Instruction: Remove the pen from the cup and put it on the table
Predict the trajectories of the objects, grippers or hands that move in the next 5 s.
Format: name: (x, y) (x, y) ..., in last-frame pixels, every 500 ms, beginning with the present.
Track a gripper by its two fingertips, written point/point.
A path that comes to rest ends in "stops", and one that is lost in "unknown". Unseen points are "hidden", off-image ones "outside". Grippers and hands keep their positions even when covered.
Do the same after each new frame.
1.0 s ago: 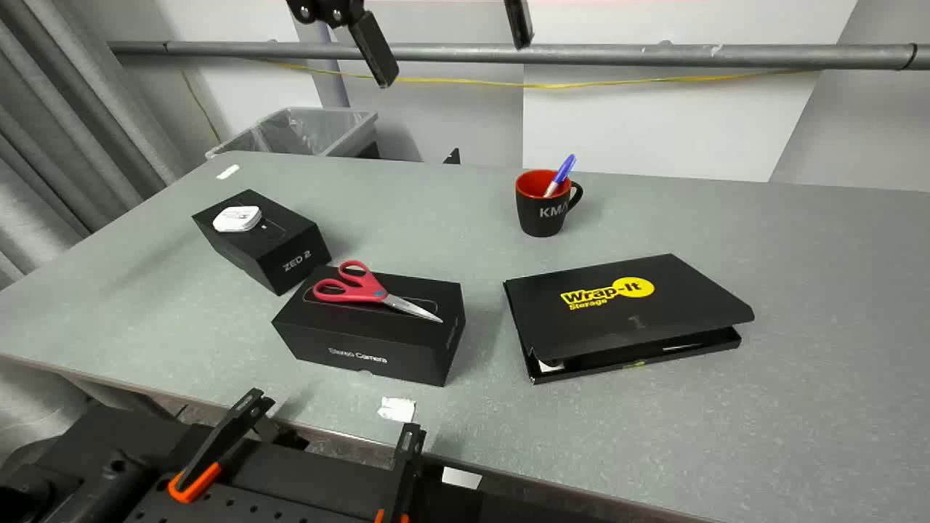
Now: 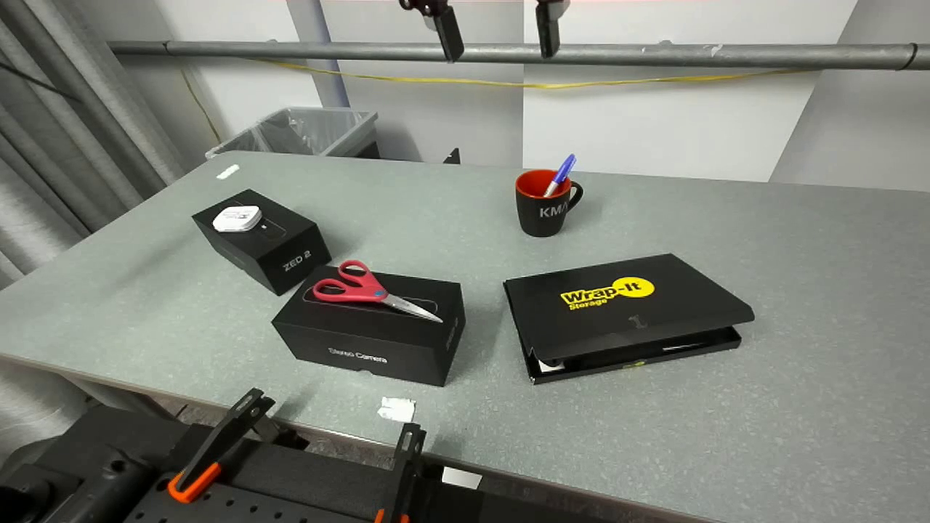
white pen with blue cap: (552, 189) (552, 189) (552, 189) (552, 189) (552, 189) (552, 189) (552, 189) (552, 189) (552, 187) (551, 165) (524, 115)
gripper: (550, 50)/(461, 56) (568, 71)/(488, 72) (555, 109)/(493, 100) (567, 146)/(525, 132) (571, 148)/(531, 134) (570, 159)/(532, 144) (581, 160)/(547, 145) (585, 166)/(556, 153) (579, 165)/(569, 160) (588, 140)/(584, 138) (556, 74)/(551, 71)

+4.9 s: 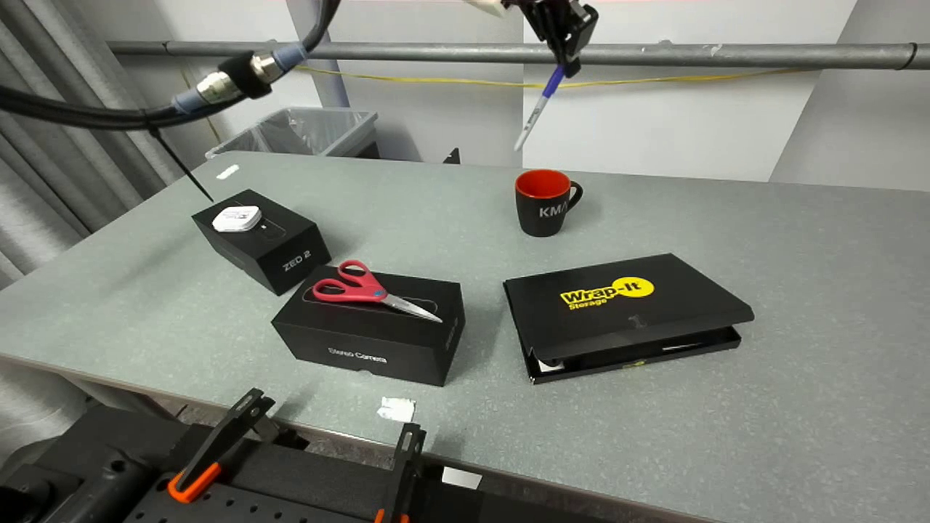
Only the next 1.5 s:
white pen with blue cap: (541, 106) (446, 176) (424, 223) (421, 232)
gripper: (574, 72)/(569, 70) (464, 155)/(460, 153) (452, 195)/(446, 193) (469, 188)/(441, 184)

